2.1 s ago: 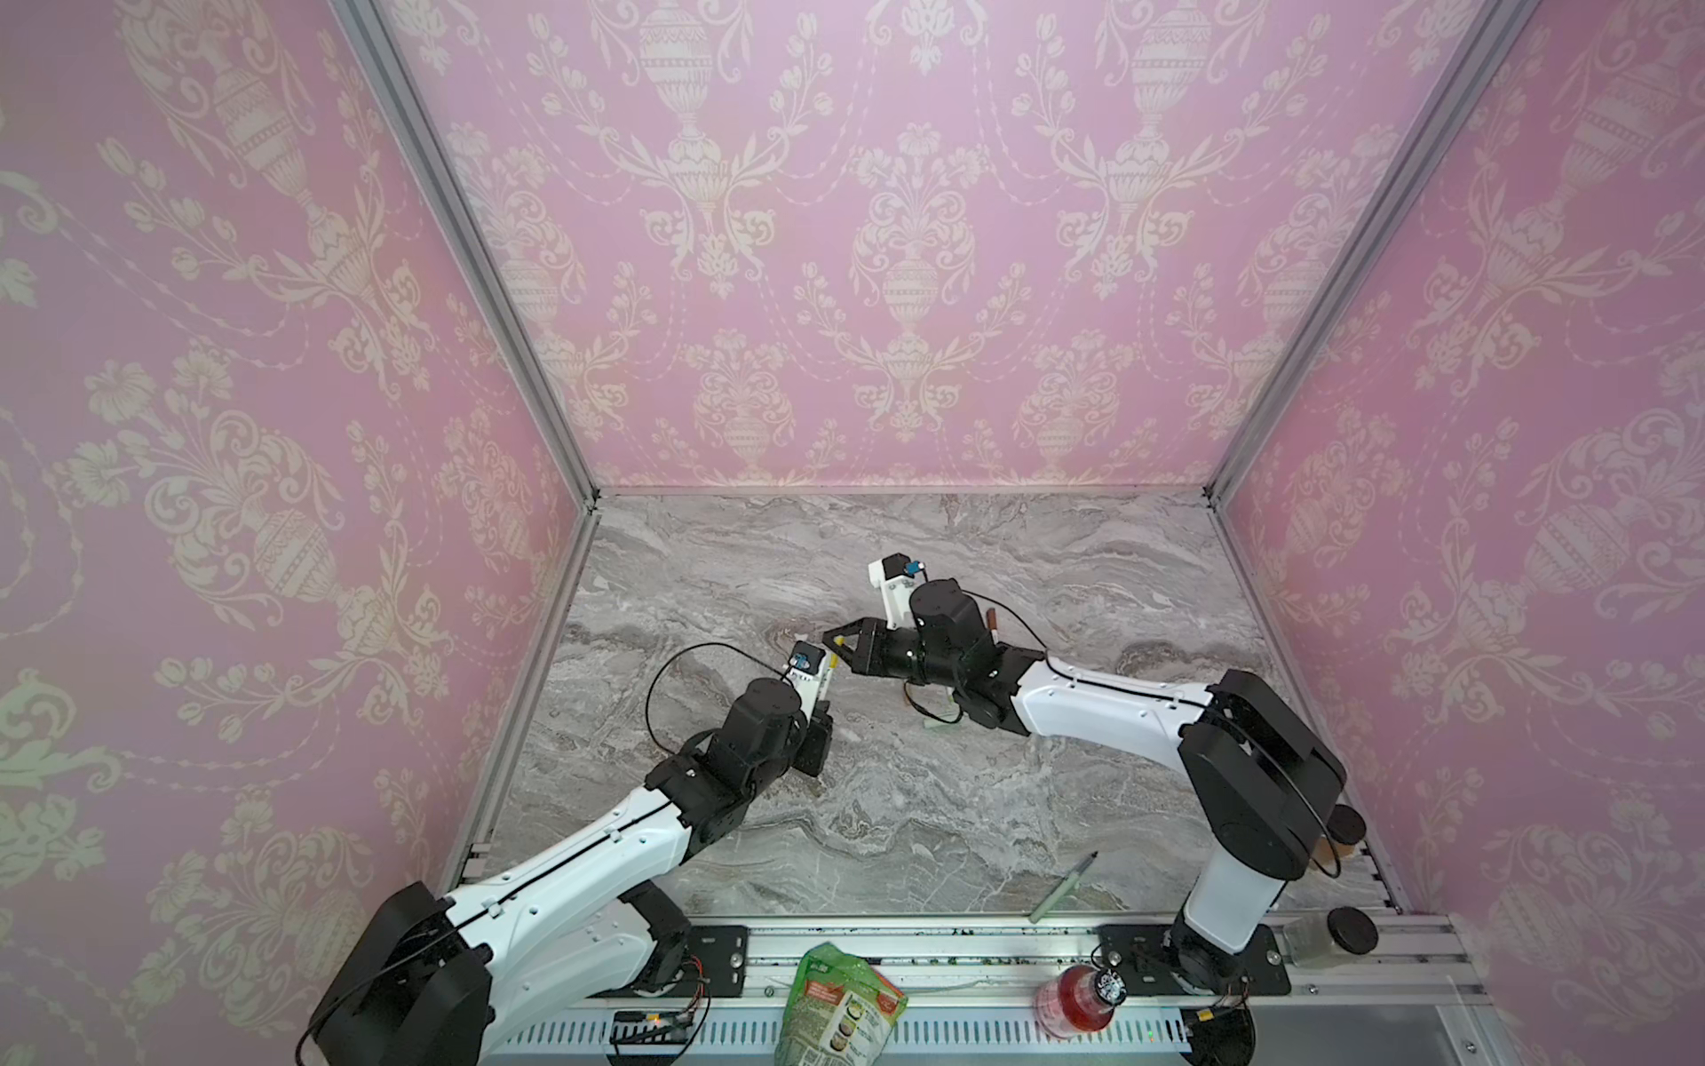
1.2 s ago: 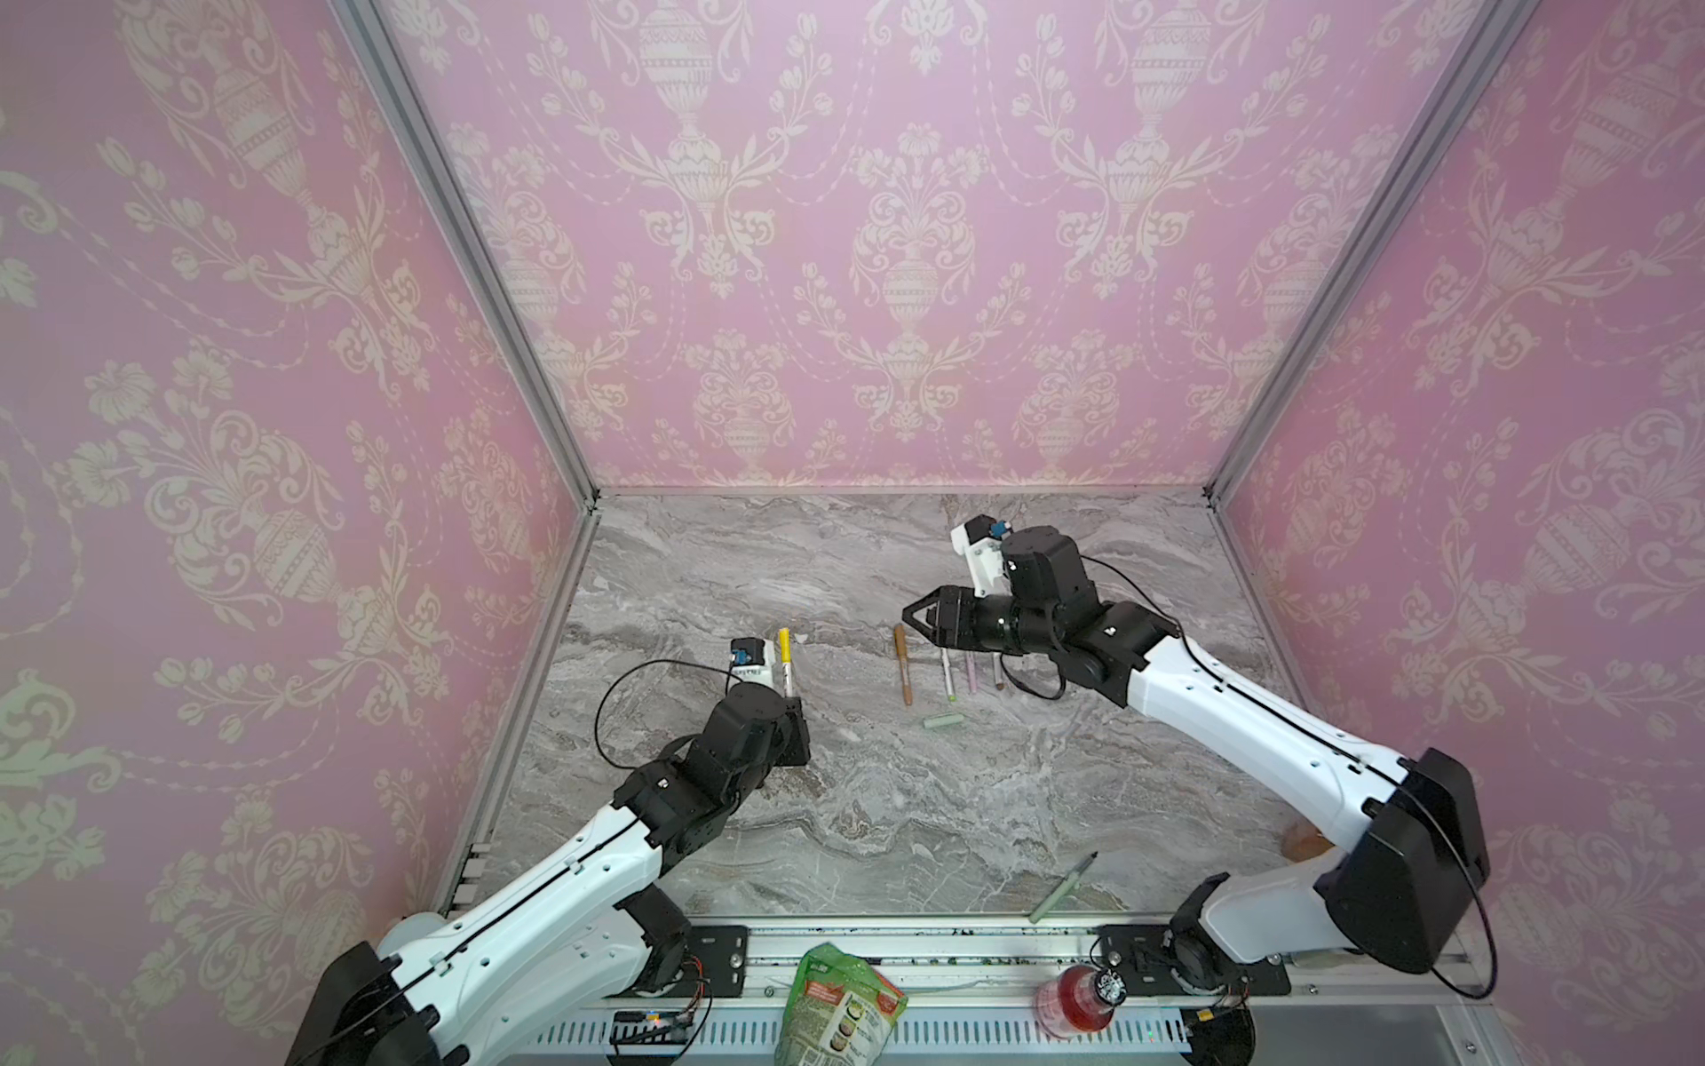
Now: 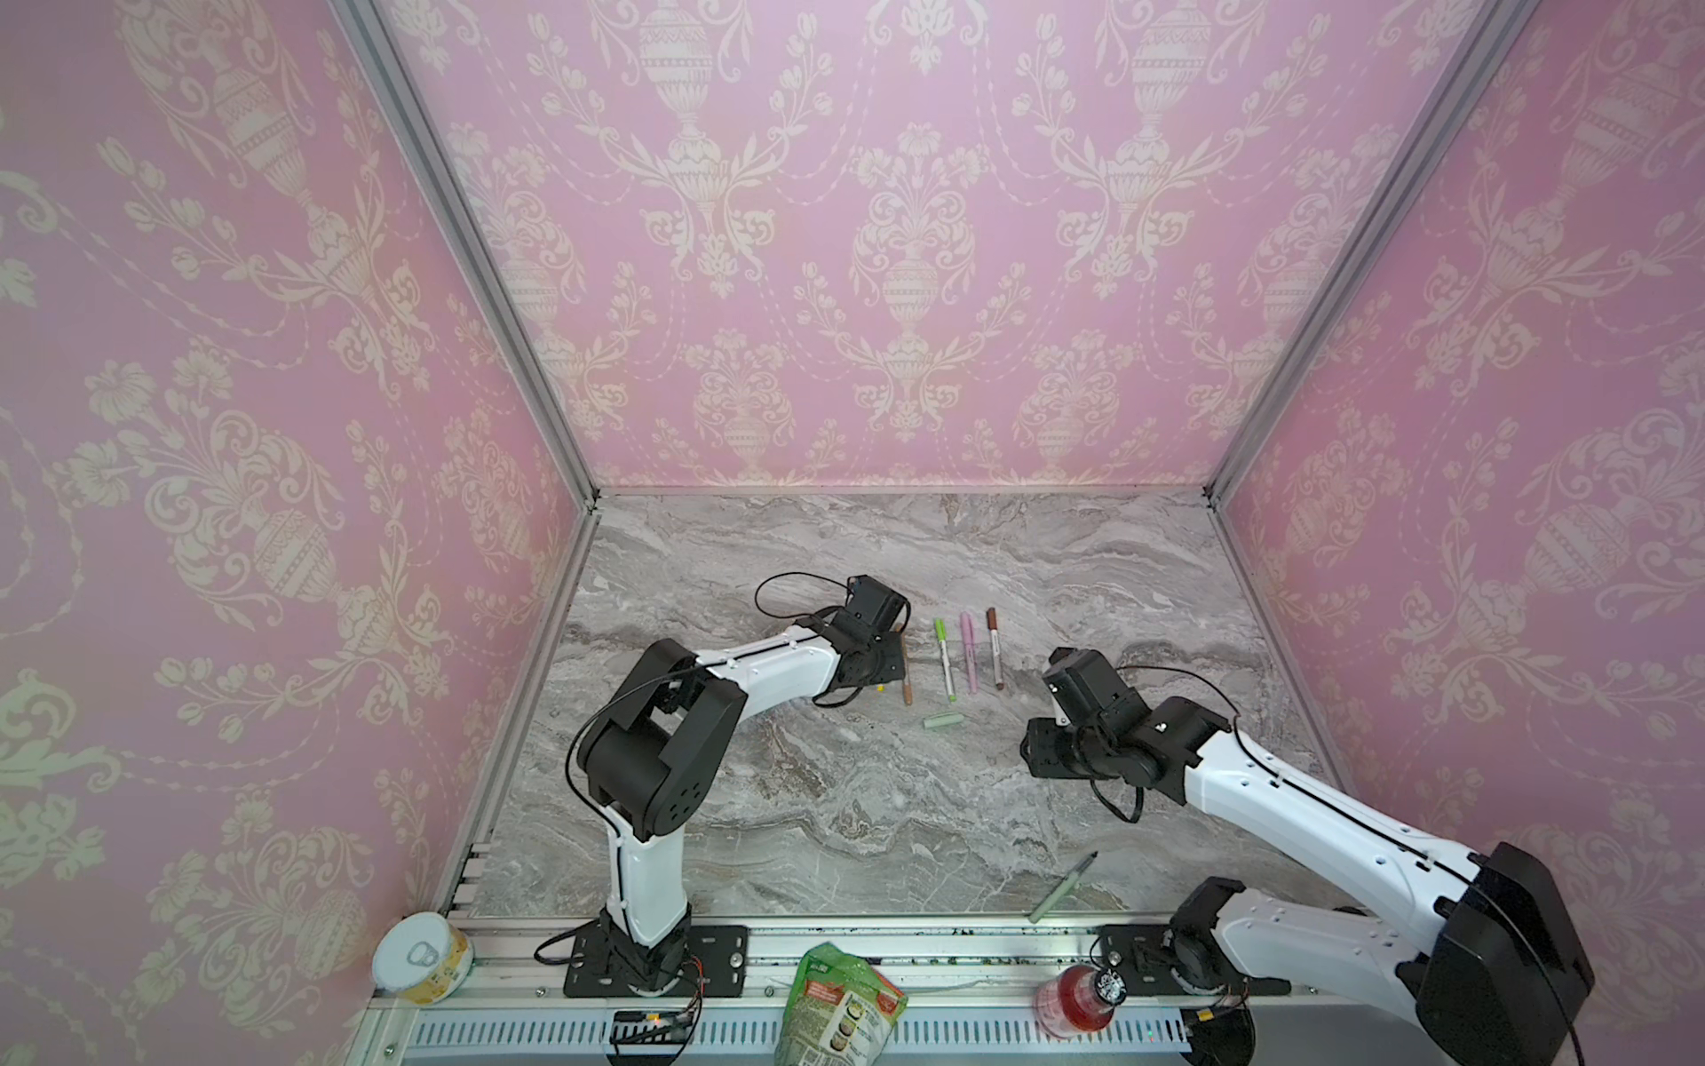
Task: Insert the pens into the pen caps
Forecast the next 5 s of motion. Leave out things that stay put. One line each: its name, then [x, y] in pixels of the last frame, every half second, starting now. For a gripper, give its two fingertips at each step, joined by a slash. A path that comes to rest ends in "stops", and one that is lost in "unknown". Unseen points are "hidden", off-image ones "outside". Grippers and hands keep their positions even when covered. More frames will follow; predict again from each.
robot's left gripper: [878, 662]/[884, 661] [873, 663]/[879, 663] [863, 662]/[873, 661] [854, 662]/[880, 661] [926, 626]/[963, 639] [1015, 821]/[1047, 862] [1018, 845]/[1048, 886] [1029, 846]/[1054, 883] [1018, 832]/[1043, 869] [1037, 848]/[1064, 897] [1049, 868]/[1072, 922]
robot's right gripper: [1023, 750]/[1052, 751] [1029, 745]/[1058, 747] [1032, 746]/[1062, 747] [1036, 744]/[1067, 745] [1073, 647]/[1104, 665] [1068, 601]/[1081, 627] stops

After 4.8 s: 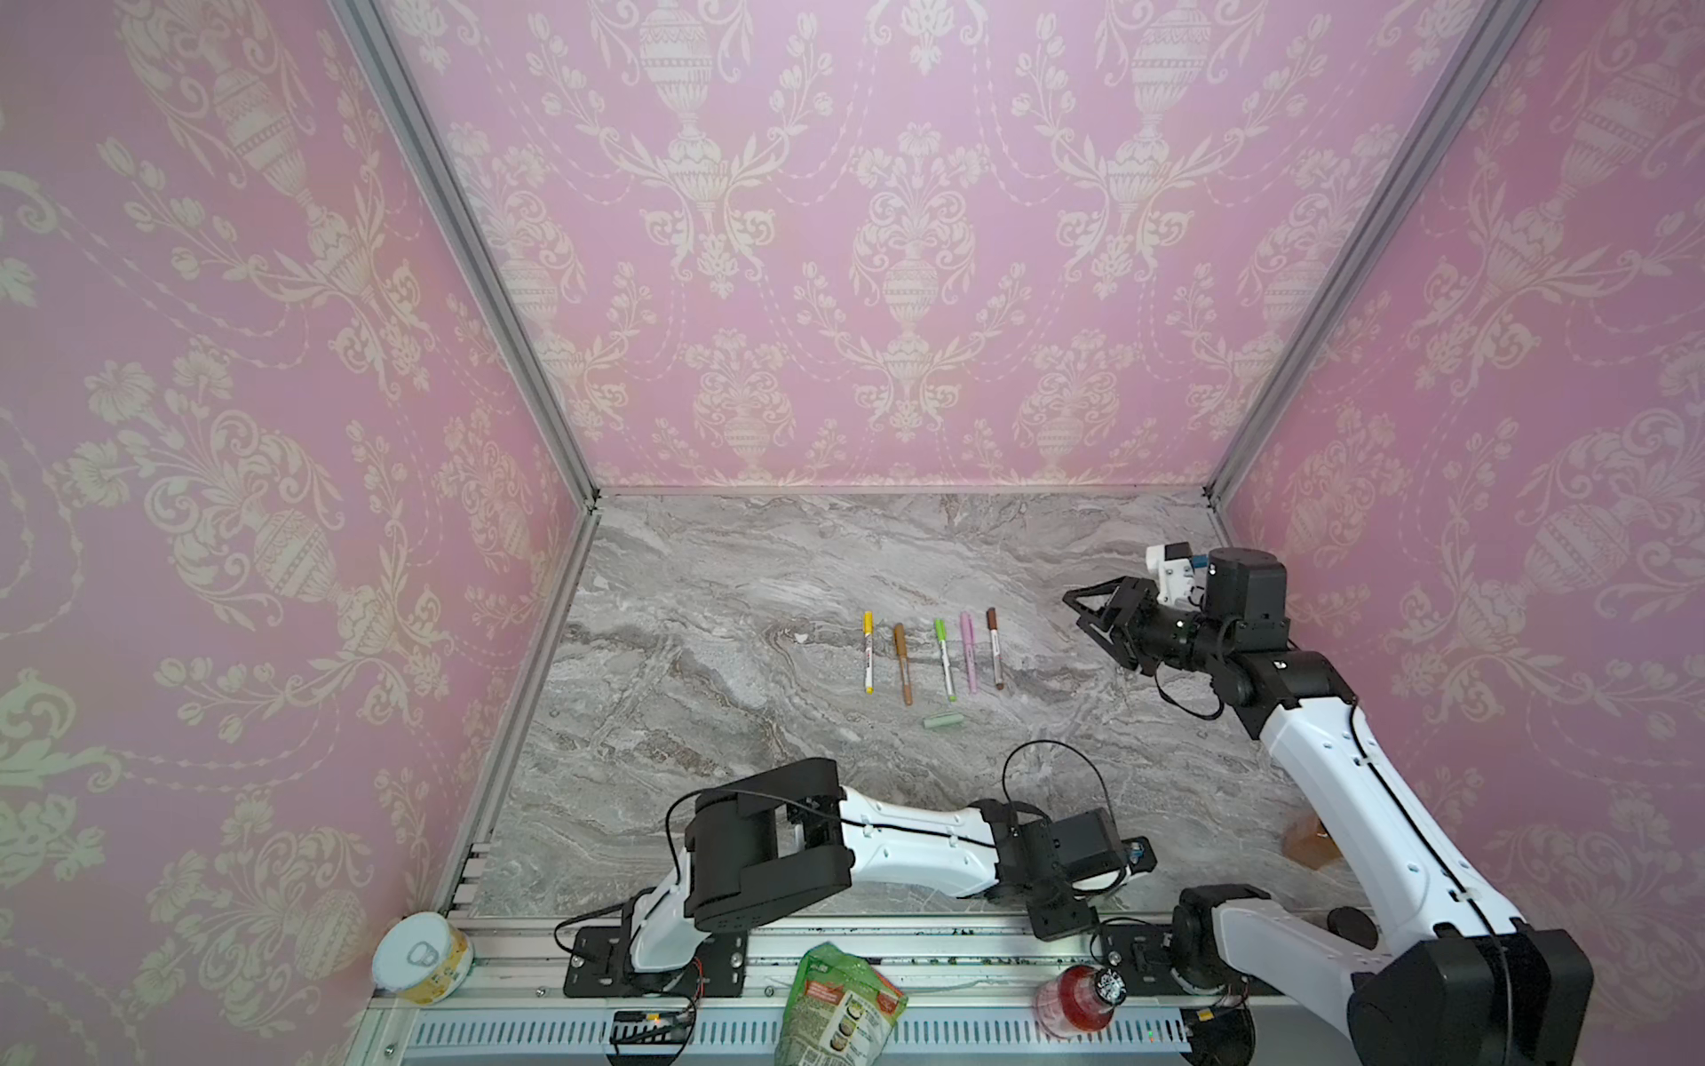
robot's left gripper: [1050, 859]/[1076, 911] [1055, 874]/[1077, 930] [1066, 879]/[1086, 935] [1066, 874]/[1082, 924] [1065, 867]/[1075, 896] [1052, 839]/[1056, 849] [990, 785]/[994, 792] [911, 753]/[917, 758] [929, 708]/[936, 712] stops
robot's right gripper: [1067, 599]/[1079, 621] [1066, 596]/[1078, 618] [1066, 596]/[1078, 618] [1066, 596]/[1078, 618] [1066, 596]/[1078, 618] [1066, 596]/[1079, 618] [1070, 600]/[1084, 621] [1050, 627]/[1071, 648] [963, 681]/[989, 695] [929, 682]/[948, 692] [925, 677]/[929, 679]

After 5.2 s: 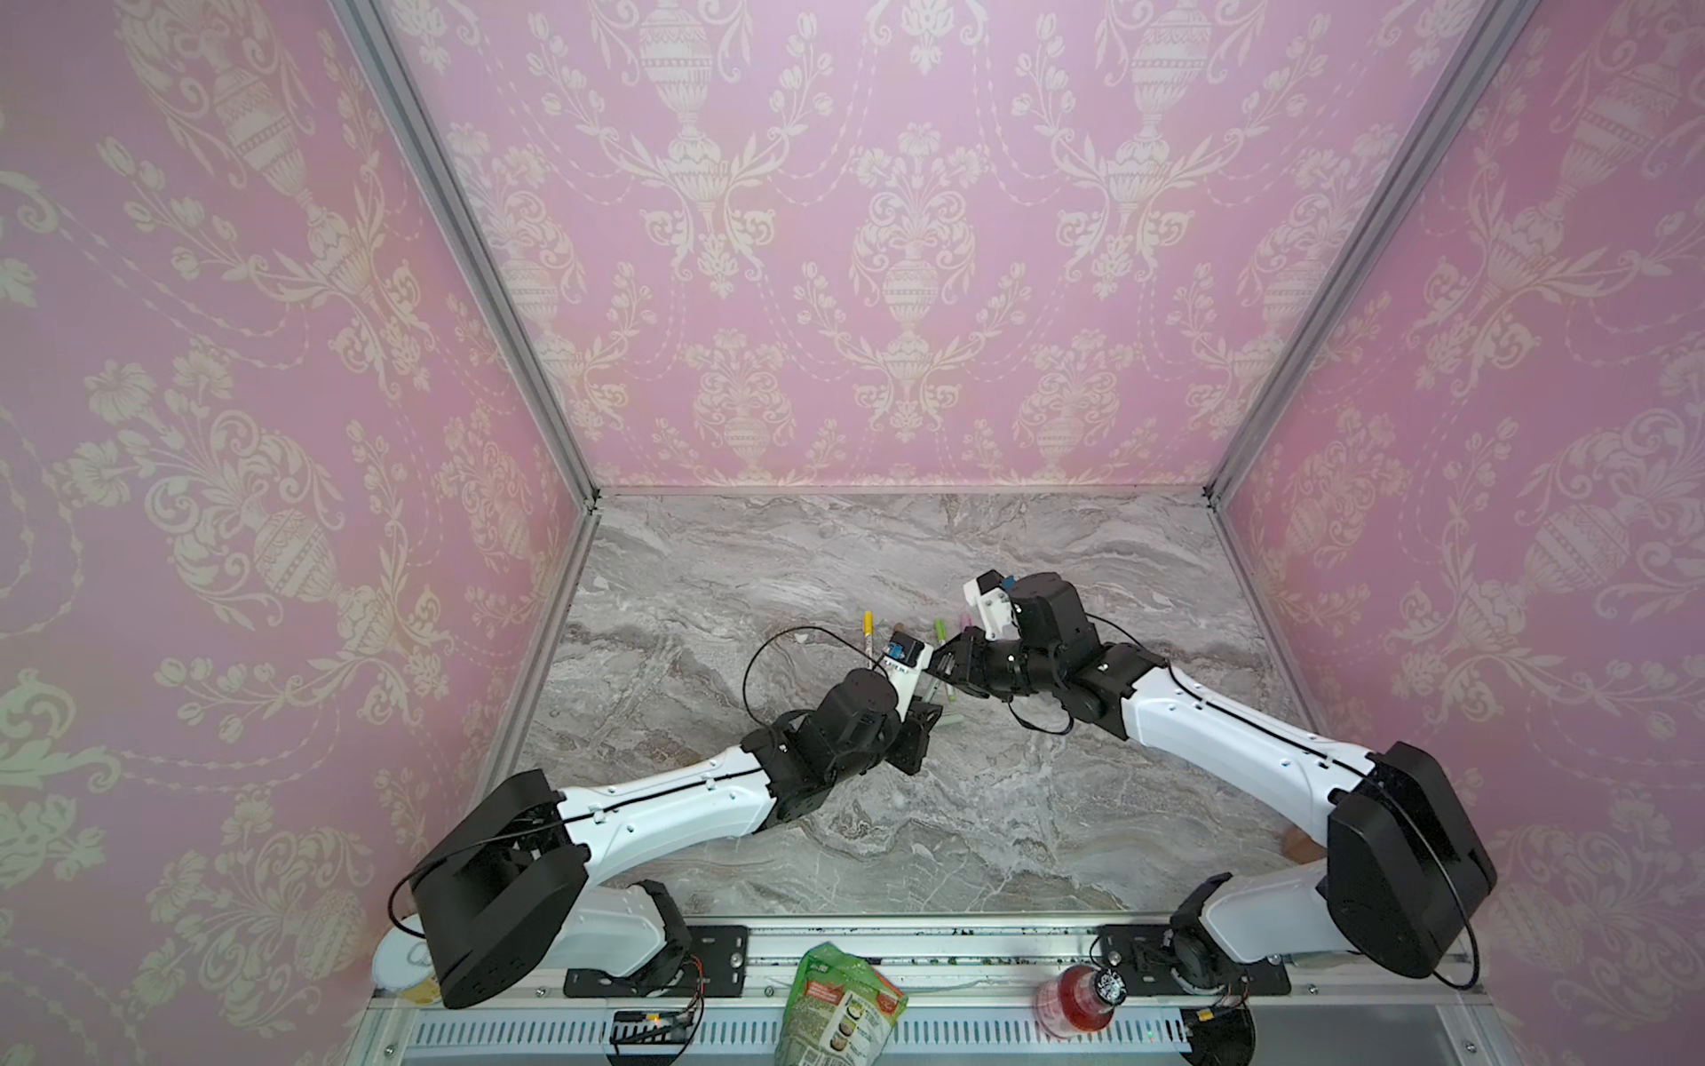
pale green pen: [924, 698] [909, 702] [858, 700] [825, 698] [823, 698] [823, 698] [836, 706] [851, 713] stops
robot's left gripper: [926, 704]/[940, 711] [923, 710]/[930, 714] [844, 705]/[852, 708] [821, 718]/[828, 720] [820, 719]/[827, 721] [819, 719]/[826, 721] [830, 726]/[837, 728] [845, 744]/[852, 747] stops
robot's right gripper: [922, 664]/[926, 666] [918, 665]/[923, 668] [932, 685]/[961, 684] [918, 700]/[948, 693] [906, 723]/[934, 714] [906, 740]/[930, 730] [914, 722]/[939, 713] [950, 721]/[969, 716] [951, 728]/[966, 725] stops

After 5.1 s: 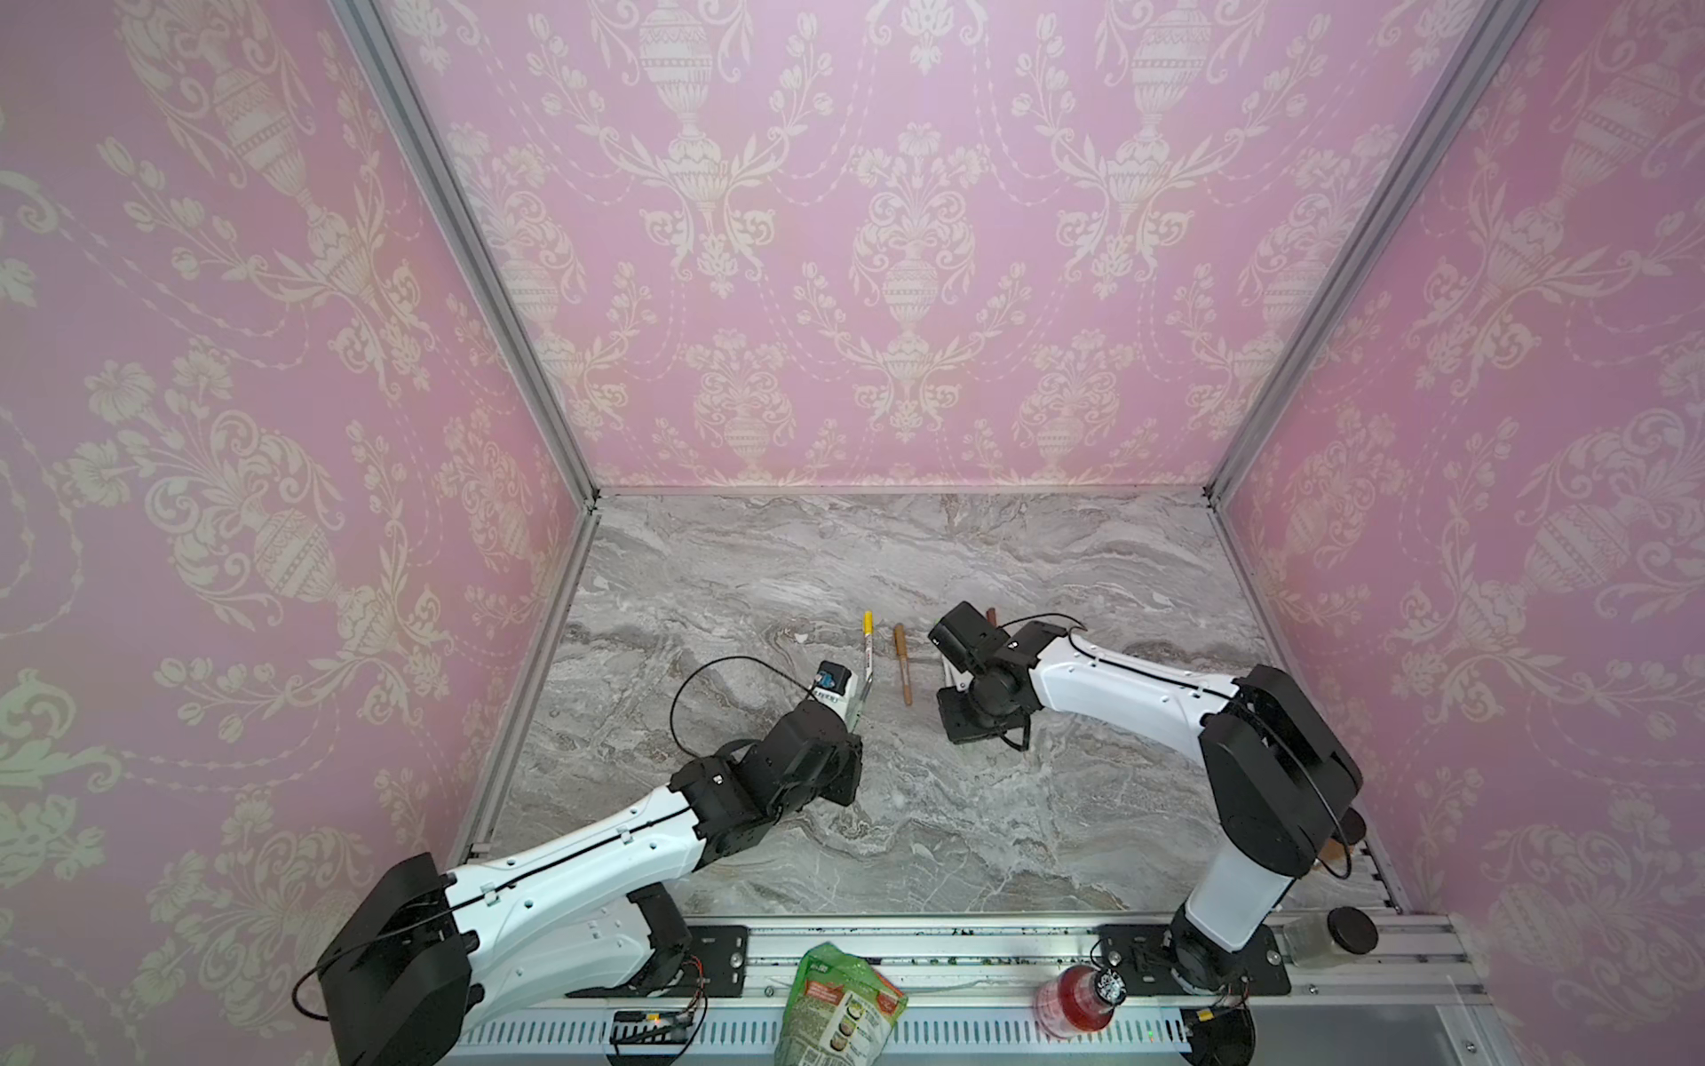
pale green pen: [858, 709] [884, 713] [906, 717] [906, 715] [900, 713] stops
robot's left gripper: [851, 740]/[858, 742] [889, 755]/[895, 758] [899, 751]/[905, 753] [899, 749]/[905, 752] [897, 746]/[904, 749] [891, 743]/[897, 745] [891, 743]/[897, 746] [890, 743]/[897, 746] [888, 742]/[894, 745] [884, 734]/[890, 736] [886, 728]/[892, 730]
robot's right gripper: [957, 730]/[965, 728] [931, 671]/[937, 671] [915, 654]/[921, 654] [916, 645]/[922, 647] [914, 649]/[919, 650] [912, 659]/[918, 660] stops

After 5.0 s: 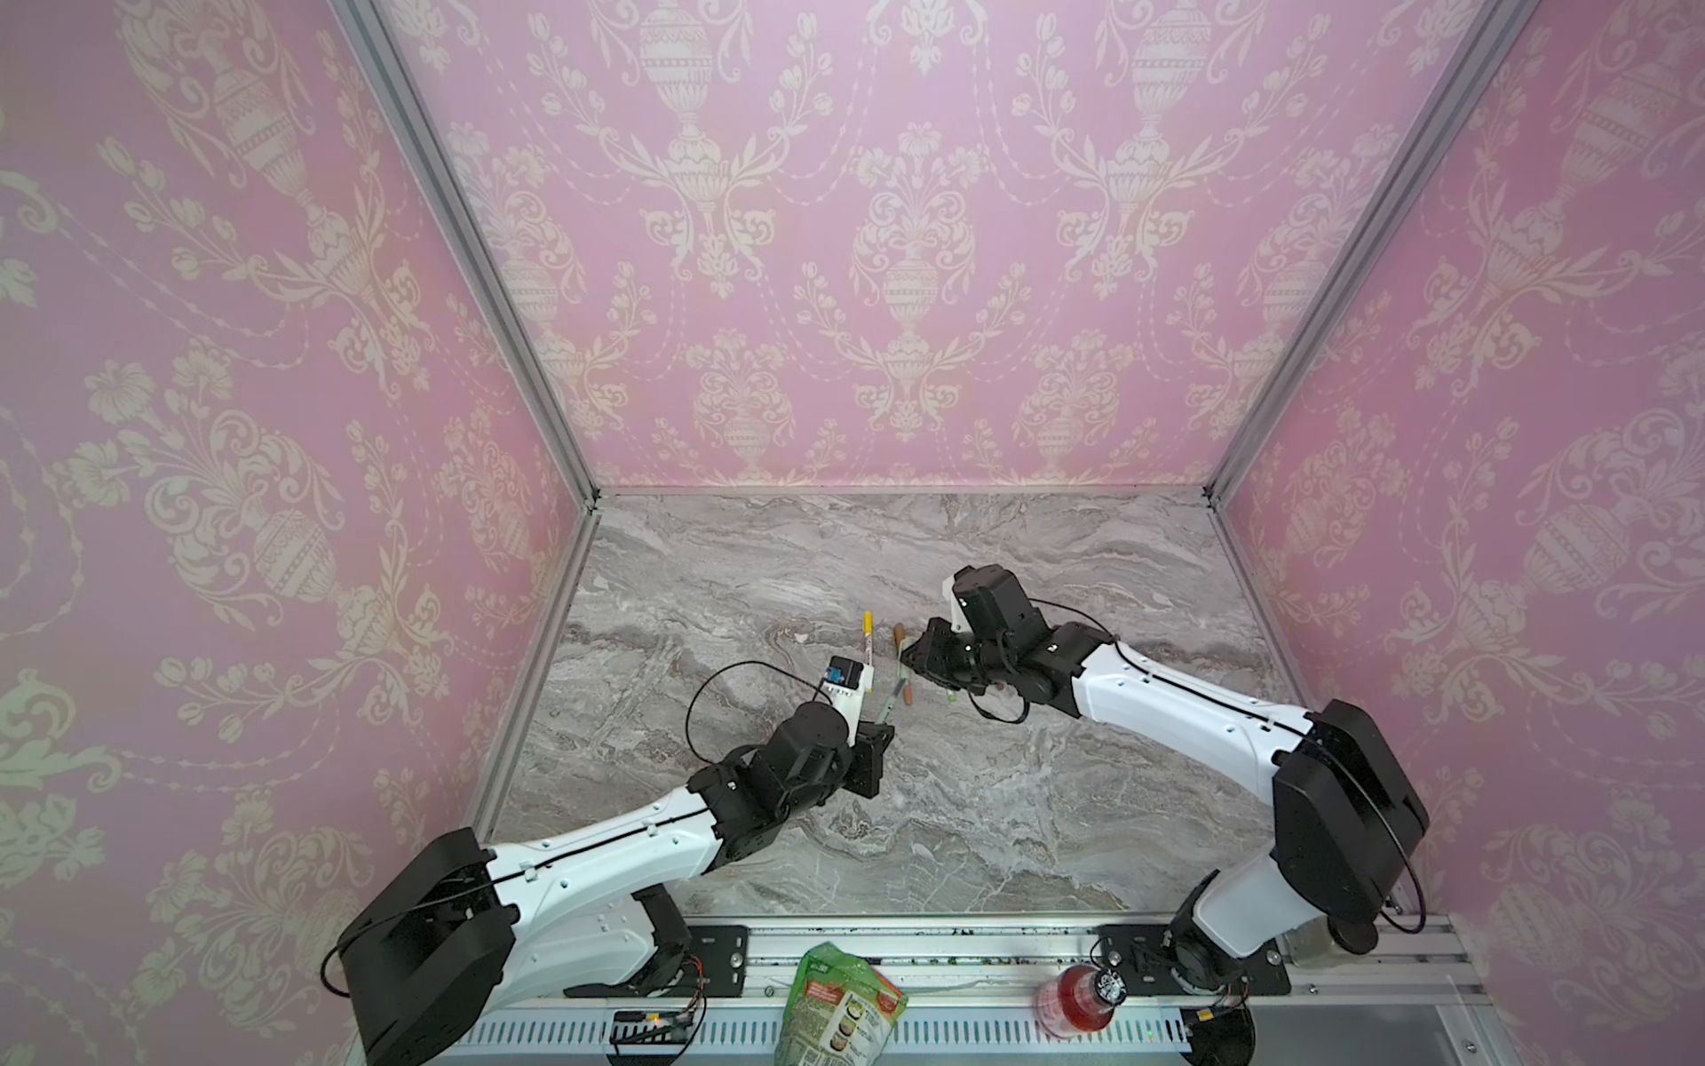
pale green pen: [890, 709] [892, 700] [887, 696] [877, 697] [868, 692] [856, 672] [844, 656] hidden hidden hidden hidden
pale green pen cap: [903, 669] [901, 659] [892, 664] [882, 667] [873, 663] [860, 641] [847, 624] hidden hidden hidden hidden
robot's left gripper: [886, 728]/[892, 730] [897, 717]/[904, 718] [890, 713]/[896, 714] [877, 711]/[883, 713] [865, 719]/[872, 721] [852, 695]/[859, 696] [846, 672]/[852, 672] [847, 665]/[853, 664] [841, 676]/[848, 675] [837, 675]/[848, 674] [828, 667]/[848, 666]
robot's right gripper: [902, 658]/[907, 660] [902, 645]/[907, 647] [891, 657]/[895, 659] [879, 662]/[883, 664] [869, 669]/[873, 670] [882, 634]/[902, 641] [949, 657]/[971, 665] [967, 659]/[988, 668] [969, 661]/[989, 670] [973, 657]/[992, 667] [986, 654]/[1007, 664]

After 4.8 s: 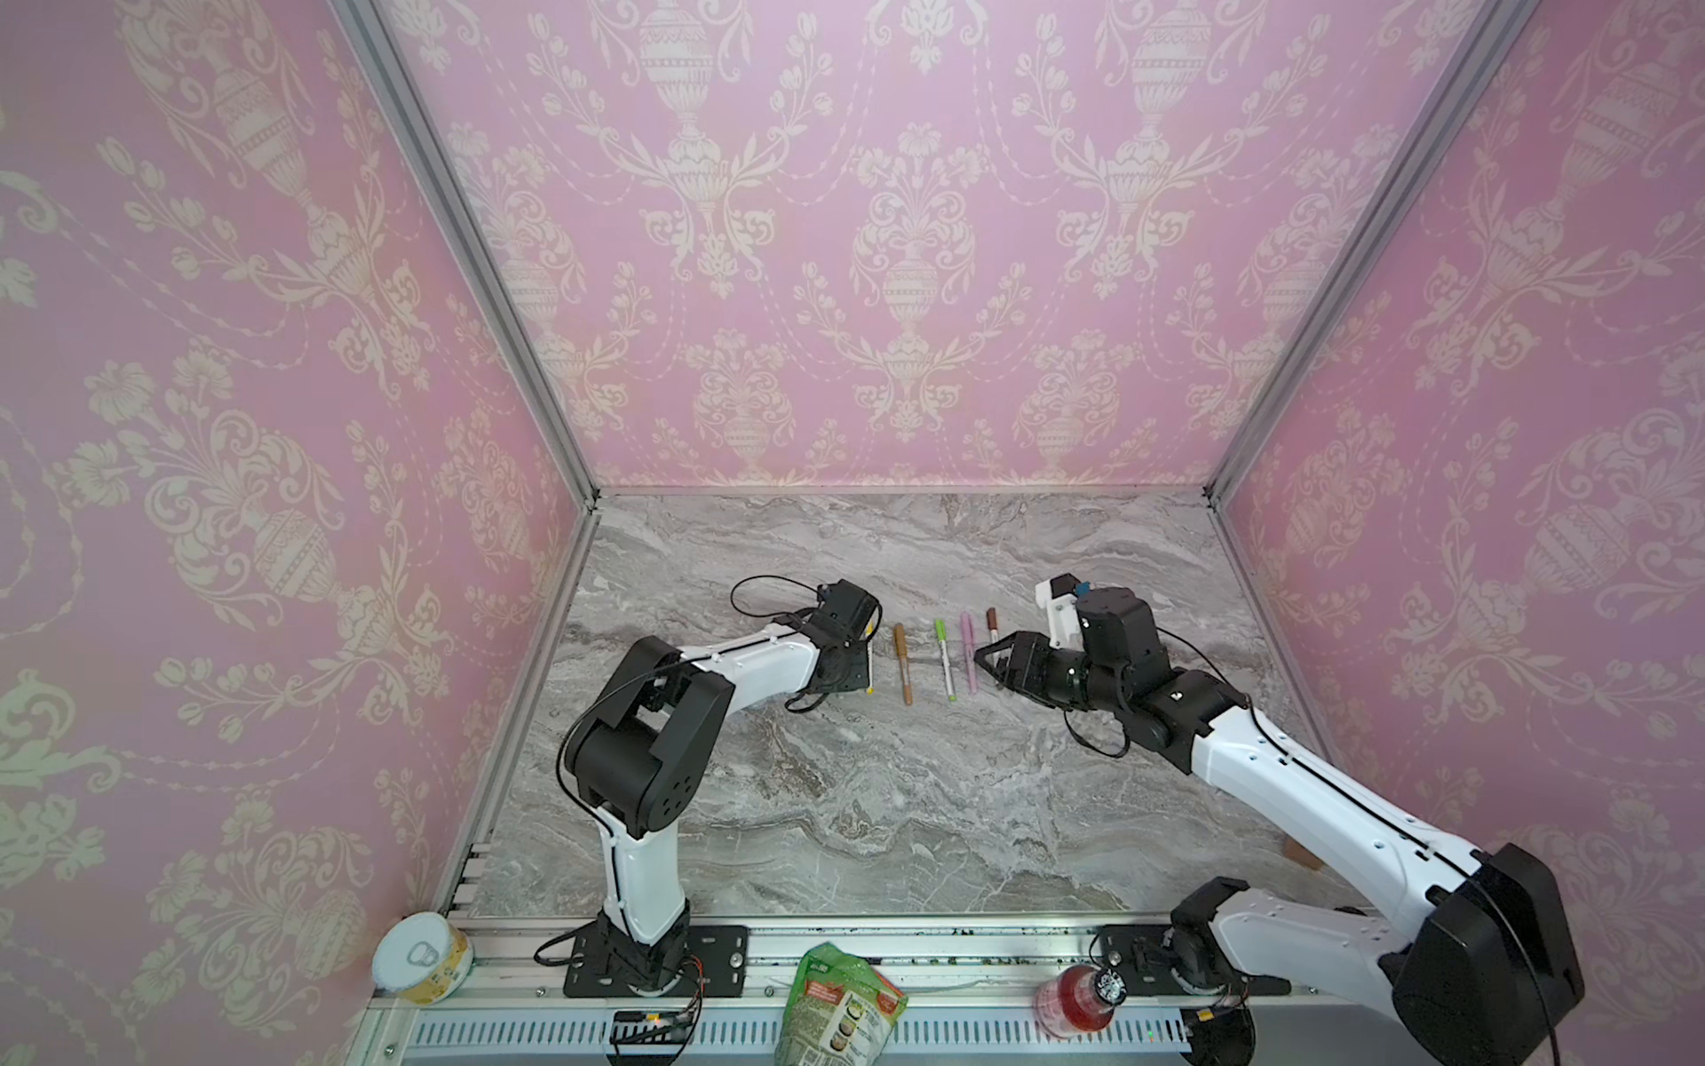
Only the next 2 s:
robot's left gripper: [832, 673]/[846, 672] [784, 590]/[820, 589] [619, 666]/[670, 652] [644, 663]/[708, 654] [646, 645]/[710, 637]
robot's right gripper: [977, 655]/[996, 664] [1037, 618]/[1063, 630] [1109, 667]/[1152, 670] [1102, 650]/[1144, 653] [1089, 626]/[1153, 628]

